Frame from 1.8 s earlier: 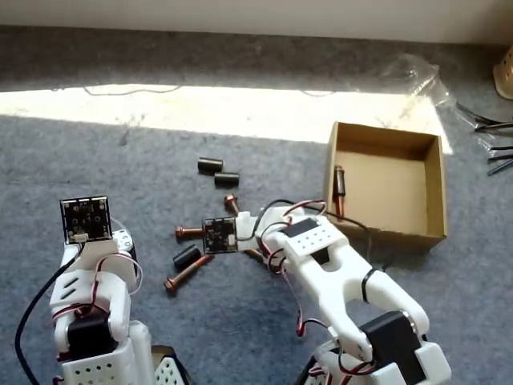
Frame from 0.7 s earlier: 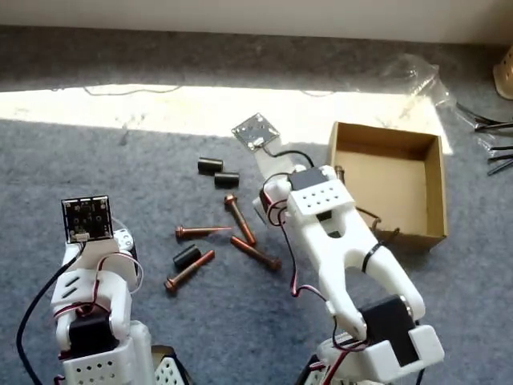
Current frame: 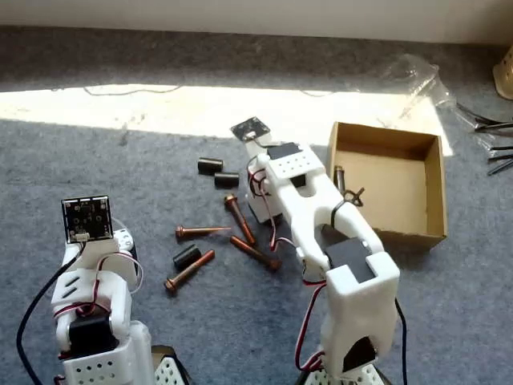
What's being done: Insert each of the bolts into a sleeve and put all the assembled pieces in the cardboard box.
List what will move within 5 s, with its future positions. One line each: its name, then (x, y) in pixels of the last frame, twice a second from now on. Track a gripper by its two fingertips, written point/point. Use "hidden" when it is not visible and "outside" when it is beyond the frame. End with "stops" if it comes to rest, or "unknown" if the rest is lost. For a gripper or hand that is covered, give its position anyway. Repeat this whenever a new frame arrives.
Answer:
black sleeve: hidden hidden hidden hidden hidden hidden hidden hidden (297, 225) (298, 235) (298, 237)
left gripper: (120, 245)/(124, 245) (123, 245)/(127, 245) (123, 245)/(127, 245) (123, 245)/(127, 245) (123, 245)/(127, 245) (123, 245)/(127, 245) (123, 245)/(127, 245) (127, 244)/(131, 245) (129, 250)/(133, 251) (131, 252)/(135, 254) (149, 246)/(152, 250)
right gripper: (267, 219)/(293, 205) (269, 217)/(293, 206) (269, 217)/(293, 207) (272, 216)/(292, 207) (276, 214)/(292, 207) (280, 207)/(296, 200) (288, 201)/(304, 194) (290, 214)/(307, 207) (288, 231)/(306, 223) (289, 240)/(308, 233) (289, 243)/(308, 236)

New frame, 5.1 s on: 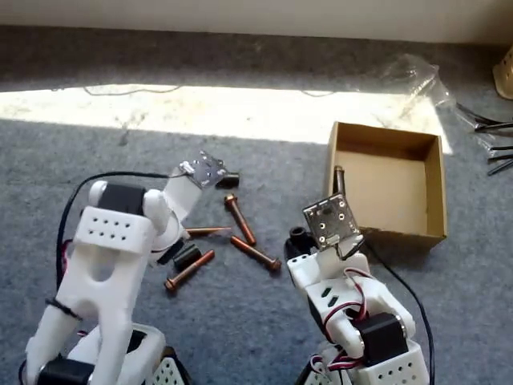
black sleeve: (298, 237) (308, 235) stops
copper bolt: (189, 271) (189, 271) (189, 271) (189, 271) (189, 271) (190, 275) (187, 271) (185, 259) (188, 250) (188, 215) (181, 196)
black sleeve: (187, 257) hidden hidden hidden hidden hidden hidden hidden (190, 245) stops
left gripper: (155, 245)/(158, 249) (184, 253)/(186, 258) (184, 247)/(192, 261) (180, 250)/(190, 266) (176, 253)/(189, 272) (177, 260)/(188, 277) (176, 263)/(184, 276) (173, 257)/(179, 267) (174, 247)/(176, 257) (170, 212)/(171, 222) (166, 194)/(168, 205)
right gripper: (289, 243)/(308, 236) (298, 239)/(317, 233) stops

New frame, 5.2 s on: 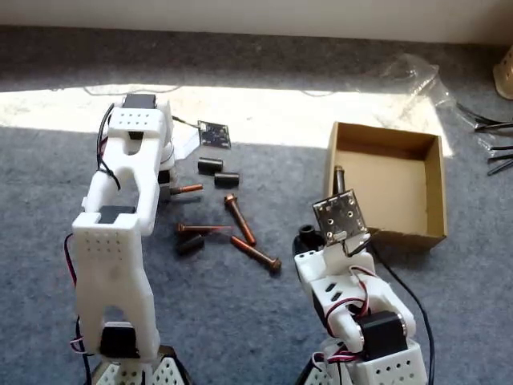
left gripper: (165, 188)/(167, 200) (165, 189)/(168, 213) (157, 176)/(174, 189) (153, 169)/(177, 171) (156, 171)/(178, 163) (159, 185)/(180, 171) (164, 209)/(184, 192) (168, 206)/(181, 188) (171, 208)/(181, 189) (166, 210)/(176, 191) (165, 207)/(172, 192)

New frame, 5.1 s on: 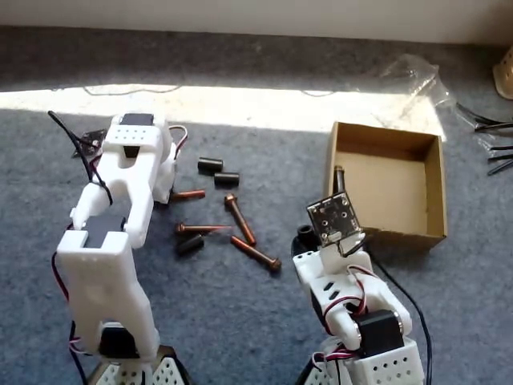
black sleeve: (305, 236) (305, 236) (305, 236) (305, 236) (305, 236) (304, 236) (289, 233) (269, 229) (257, 229) (245, 228) (242, 225)
copper bolt: (180, 196) (176, 206) (177, 207) (173, 201) (166, 192) (164, 196) (156, 199) (149, 201) hidden hidden hidden
left gripper: (164, 207)/(172, 192) (161, 208)/(166, 197) (162, 205)/(169, 197) (162, 196)/(171, 192) (161, 185)/(172, 186) (161, 187)/(171, 190) (154, 186)/(165, 190) (149, 186)/(160, 190) (152, 186)/(162, 190) (154, 187)/(164, 191) (152, 183)/(162, 187)
right gripper: (296, 240)/(315, 233) (296, 240)/(315, 233) (296, 240)/(315, 233) (296, 240)/(315, 233) (296, 240)/(315, 233) (295, 240)/(314, 234) (280, 237)/(298, 229) (260, 234)/(278, 224) (248, 232)/(265, 222) (235, 230)/(252, 220) (232, 226)/(250, 216)

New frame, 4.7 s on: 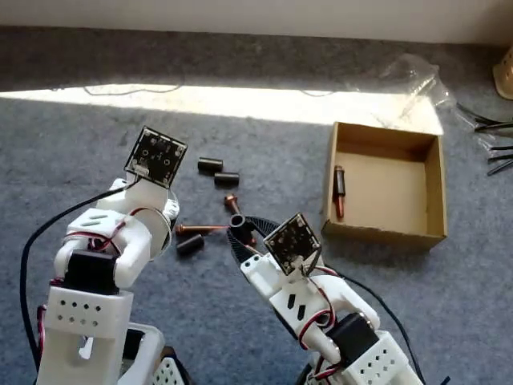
black sleeve: (240, 228) (244, 223) (248, 218) (244, 207) (244, 207) (241, 210) (235, 217) stops
copper bolt: hidden hidden hidden (189, 138) (171, 119) (190, 142) (213, 154) (222, 165) (226, 171) (230, 178) (232, 182)
left gripper: (155, 188)/(165, 192) (149, 180)/(160, 183) (144, 172)/(155, 175) (180, 130)/(195, 134) (159, 111)/(179, 111) (181, 135)/(201, 135) (203, 146)/(225, 147) (212, 158)/(233, 160) (216, 164)/(237, 167) (220, 170)/(241, 174) (223, 174)/(243, 178)
right gripper: (230, 229)/(247, 219) (234, 224)/(251, 215) (237, 219)/(256, 210) (233, 207)/(253, 198) (233, 207)/(253, 198) (229, 210)/(249, 201) (224, 217)/(244, 208) stops

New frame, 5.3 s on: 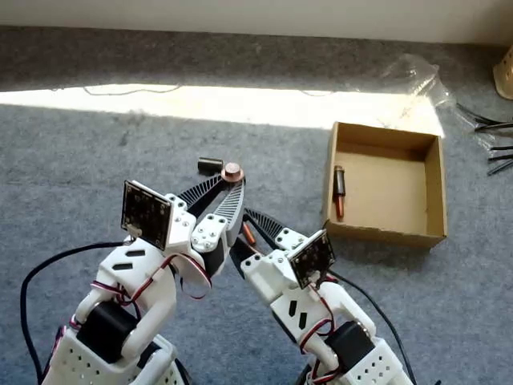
black sleeve: (236, 218) (235, 217) (235, 217) (235, 217) (269, 201) (336, 200) (354, 178) (358, 175) (361, 179) (357, 181) (351, 183)
copper bolt: (233, 184) (232, 204) (233, 208) (234, 216) (269, 200) (336, 199) (354, 180) (358, 181) (362, 187) (357, 190) (351, 191)
left gripper: (224, 175)/(244, 180) (221, 197)/(241, 201) (224, 193)/(248, 201) (223, 190)/(257, 202) (131, 171)/(167, 167) (118, 184)/(123, 184) (126, 194)/(130, 194) stops
right gripper: (224, 219)/(244, 210) (224, 218)/(244, 209) (224, 218)/(244, 209) (224, 218)/(244, 209) (259, 199)/(279, 193) (325, 196)/(346, 194) (345, 176)/(364, 175) (350, 174)/(368, 174) (352, 177)/(371, 179) (351, 168)/(374, 170) (353, 153)/(378, 155)

